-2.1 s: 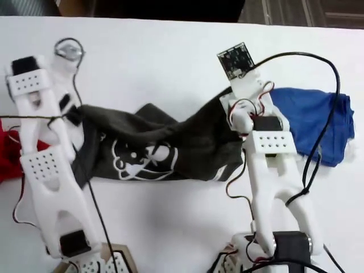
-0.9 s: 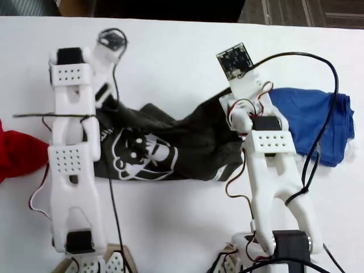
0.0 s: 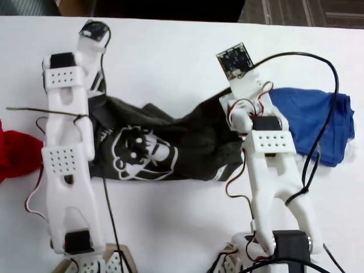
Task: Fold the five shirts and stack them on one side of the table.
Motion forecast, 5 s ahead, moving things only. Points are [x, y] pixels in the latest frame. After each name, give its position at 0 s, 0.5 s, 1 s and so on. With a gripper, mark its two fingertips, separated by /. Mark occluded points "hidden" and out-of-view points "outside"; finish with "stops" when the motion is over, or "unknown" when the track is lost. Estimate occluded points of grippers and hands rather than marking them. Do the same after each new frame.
black printed T-shirt: [164, 141] [164, 142] [165, 142] [165, 142] [164, 140] [164, 139] [164, 139] [164, 139] [164, 139] [167, 132] [175, 118]
left gripper: [114, 127]/[94, 116] [113, 129]/[97, 121] [115, 133]/[99, 123] [116, 135]/[102, 125] [112, 130]/[104, 125] [105, 117]/[101, 116] [108, 122]/[104, 121] [110, 126]/[105, 124] [109, 113]/[104, 111] [102, 98]/[97, 96] [88, 82]/[82, 80]
right gripper: [234, 96]/[240, 93] [234, 96]/[240, 93] [234, 96]/[240, 93] [234, 96]/[240, 93] [234, 96]/[240, 93] [234, 96]/[240, 93] [234, 96]/[240, 93] [234, 96]/[240, 93] [236, 96]/[241, 93] [245, 81]/[251, 79] [283, 43]/[290, 42]

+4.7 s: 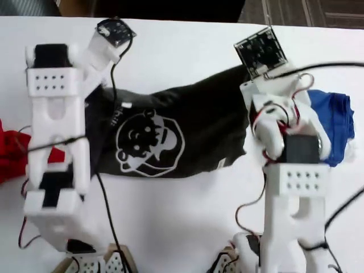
black printed T-shirt: [169, 127] [179, 111] [183, 129] [188, 147] [196, 185] [201, 158] [190, 130] [182, 120] [182, 122] [182, 136] [182, 146]
left gripper: [98, 91]/[92, 89] [81, 76]/[75, 73] [51, 89]/[44, 88] [20, 102]/[12, 102] [9, 118]/[1, 118] [16, 87]/[8, 86] [53, 65]/[46, 64] [88, 56]/[82, 54] [104, 61]/[98, 59] [109, 92]/[104, 90] [107, 121]/[102, 119]
right gripper: [251, 71]/[258, 69] [304, 24]/[312, 24] [328, 64]/[336, 64] [352, 103]/[359, 103] [356, 148]/[363, 148] [351, 79]/[361, 78] [307, 33]/[317, 32] [269, 22]/[277, 21] [253, 29]/[260, 28] [247, 67]/[253, 65] [243, 104]/[248, 102]

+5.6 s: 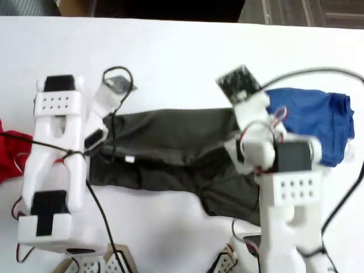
left gripper: [103, 154]/[98, 152] [102, 169]/[97, 166] [96, 169]/[92, 167] [94, 176]/[90, 173] [96, 180]/[88, 174] [98, 166]/[83, 154] [102, 140]/[85, 129] [101, 133]/[89, 126] [95, 122]/[89, 121] [100, 118]/[95, 117] [106, 116]/[100, 115]
right gripper: [238, 144]/[243, 142] [243, 170]/[248, 167] [251, 173]/[257, 170] [249, 188]/[255, 185] [249, 194]/[258, 189] [248, 183]/[262, 172] [242, 153]/[257, 142] [237, 134]/[249, 126] [241, 131]/[247, 128] [239, 127]/[245, 124] [237, 124]/[242, 122]

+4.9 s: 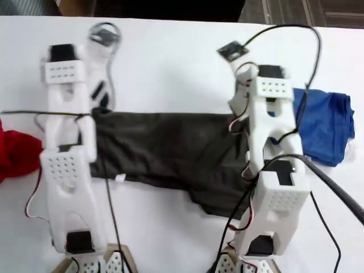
black printed T-shirt: [175, 155] [172, 155] [162, 149] stops
left gripper: [105, 115]/[100, 114] [107, 122]/[100, 121] [95, 118]/[86, 115] [85, 113]/[76, 110] [94, 114]/[88, 113] [95, 138]/[89, 136] [95, 146]/[89, 145] stops
right gripper: [238, 123]/[243, 121] [233, 127]/[239, 124] [211, 119]/[219, 115] [210, 117]/[223, 110] [213, 127]/[227, 118] [217, 155]/[230, 144] [213, 173]/[225, 162] [196, 190]/[207, 177] [192, 205]/[202, 189] [193, 201]/[202, 187] [194, 199]/[202, 187]

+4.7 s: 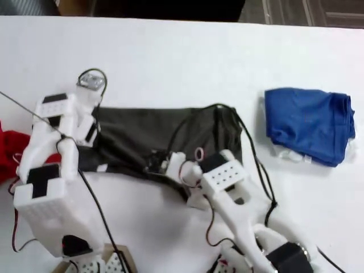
black printed T-shirt: [160, 149] [160, 149] [160, 149] [160, 148] [159, 148] [158, 144] [157, 140] stops
right gripper: [193, 200]/[202, 187] [194, 199]/[203, 188] [194, 201]/[202, 190] [193, 202]/[201, 193] [193, 195]/[197, 191] [191, 168]/[195, 164] [189, 140]/[194, 137] [189, 130]/[195, 125] [193, 144]/[201, 134] [204, 150]/[210, 142] [195, 143]/[202, 136]

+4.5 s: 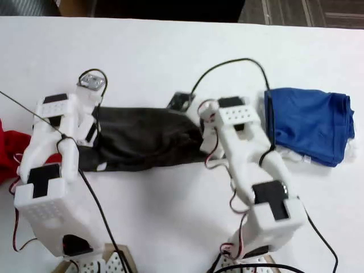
left gripper: [95, 147]/[89, 145] [95, 147]/[89, 145] [95, 147]/[89, 145] [95, 147]/[89, 145] [95, 147]/[89, 145] [95, 147]/[89, 145] [95, 147]/[89, 145] [95, 147]/[89, 145] [95, 147]/[89, 145] [90, 146]/[84, 144] [83, 145]/[77, 143]
right gripper: [204, 150]/[210, 142] [195, 143]/[202, 136] [187, 136]/[193, 130] [179, 131]/[185, 126] [174, 134]/[180, 128] [169, 136]/[174, 131] [166, 136]/[172, 131] [182, 148]/[188, 143] [189, 156]/[195, 150] [197, 157]/[204, 150] [205, 156]/[213, 149]

